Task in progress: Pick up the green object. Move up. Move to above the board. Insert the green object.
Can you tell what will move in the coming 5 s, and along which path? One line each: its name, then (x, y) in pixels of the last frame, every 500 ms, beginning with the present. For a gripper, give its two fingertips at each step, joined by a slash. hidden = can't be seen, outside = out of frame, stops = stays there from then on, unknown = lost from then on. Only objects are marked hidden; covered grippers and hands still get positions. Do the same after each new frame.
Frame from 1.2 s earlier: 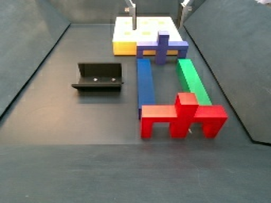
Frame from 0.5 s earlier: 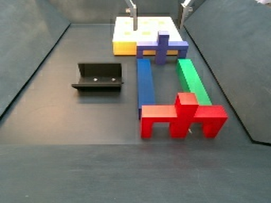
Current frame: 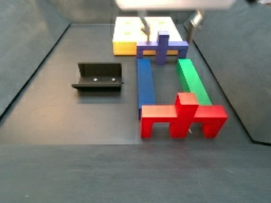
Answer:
green rectangular bar: (192, 84) (192, 84) (193, 84) (195, 84) (195, 84) (196, 83) (197, 82) (205, 64) (219, 33) hidden hidden
gripper: (149, 44)/(187, 43) (174, 63)/(207, 64) (179, 75)/(210, 76) (179, 83)/(209, 83) (187, 84)/(201, 84) (188, 83)/(201, 82) (187, 82)/(201, 82) (188, 78)/(202, 78) (198, 47)/(214, 47) outside outside

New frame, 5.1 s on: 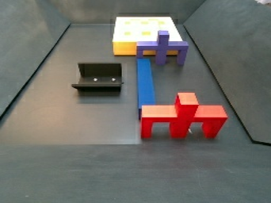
green rectangular bar: hidden hidden hidden hidden (147, 0) (153, 8) (155, 15) (157, 22) (157, 23) stops
gripper: outside outside outside outside outside (146, 4)/(157, 5) (148, 13)/(158, 13) (150, 20)/(160, 20) stops

